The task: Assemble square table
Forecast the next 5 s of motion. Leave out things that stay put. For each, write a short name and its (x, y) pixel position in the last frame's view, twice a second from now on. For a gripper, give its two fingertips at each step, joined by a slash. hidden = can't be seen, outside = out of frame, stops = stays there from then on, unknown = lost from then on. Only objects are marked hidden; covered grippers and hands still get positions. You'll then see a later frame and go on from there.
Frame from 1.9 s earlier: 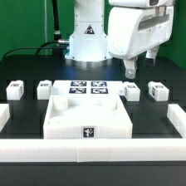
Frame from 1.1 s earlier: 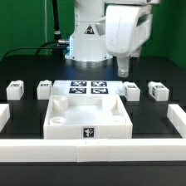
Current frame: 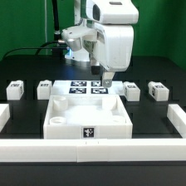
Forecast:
white square tabletop: (88, 116) (88, 116) (88, 116) (89, 116) (94, 117) (98, 118) (118, 120) (132, 123) (139, 125) stops
gripper: (105, 85)/(95, 75) (96, 94)/(89, 83) (94, 108)/(88, 95) (92, 107)/(89, 98) (91, 103)/(90, 102) (95, 103)/(94, 102) (117, 105)/(116, 103) (132, 108)/(132, 107) (138, 111)/(137, 110) (139, 113)/(136, 108) (136, 97)/(131, 87)

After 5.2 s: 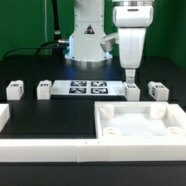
white table leg: (159, 91) (159, 91) (159, 91) (159, 91) (159, 91) (159, 91) (159, 91) (159, 91) (159, 91) (159, 91) (160, 87)
gripper: (131, 84)/(131, 77) (132, 84)/(135, 77) (134, 82)/(151, 77) (146, 81)/(170, 78) (150, 88)/(176, 85) (149, 89)/(174, 87) (150, 86)/(176, 86) (147, 88)/(172, 88) (152, 90)/(177, 89) (152, 94)/(173, 93) (157, 93)/(168, 93)

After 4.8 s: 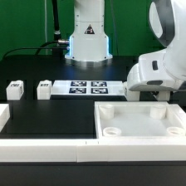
white table leg: (160, 91) (159, 81) (161, 75) (164, 73) (171, 74) (178, 76) (178, 88) (180, 95) (181, 103) (180, 109) (179, 112)
gripper: (157, 94)/(169, 93) (156, 83)/(167, 82) (157, 76)/(169, 75) (161, 72)/(174, 71) (164, 73)/(178, 71) (174, 66)/outside (174, 78)/outside (175, 81)/outside (182, 89)/outside (177, 99)/outside (175, 103)/outside

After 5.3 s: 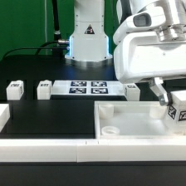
white table leg: (179, 114) (179, 114) (179, 114) (179, 114) (179, 114) (179, 114) (179, 114) (179, 114) (178, 114) (176, 113) (175, 113)
gripper: (174, 104)/outside (168, 98)/outside (173, 84)/outside (171, 94)/outside (172, 94)/outside (163, 96)/outside (162, 99)/outside (161, 103)/outside (171, 101)/outside (168, 101)/(184, 99) (166, 99)/(184, 99)

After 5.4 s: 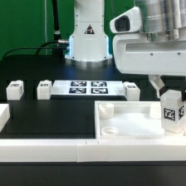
white table leg: (173, 113) (176, 113) (179, 114) (179, 114) (179, 114) (179, 114) (179, 114) (176, 112) (176, 112) (177, 113) (178, 113)
gripper: (168, 98)/(184, 100) (176, 97)/(184, 101) (173, 94)/outside (166, 95)/outside (170, 97)/outside (172, 101)/outside (166, 106)/outside (168, 107)/(184, 104) (168, 107)/(184, 105) (168, 106)/(184, 107) (173, 104)/outside

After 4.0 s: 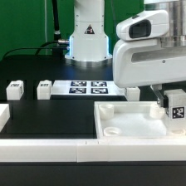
gripper: (168, 107)/(184, 105) (168, 106)/(184, 107) (173, 104)/outside (172, 103)/outside (165, 100)/outside (164, 104)/outside (164, 104)/outside (171, 103)/outside (169, 102)/outside (174, 100)/outside (168, 100)/outside

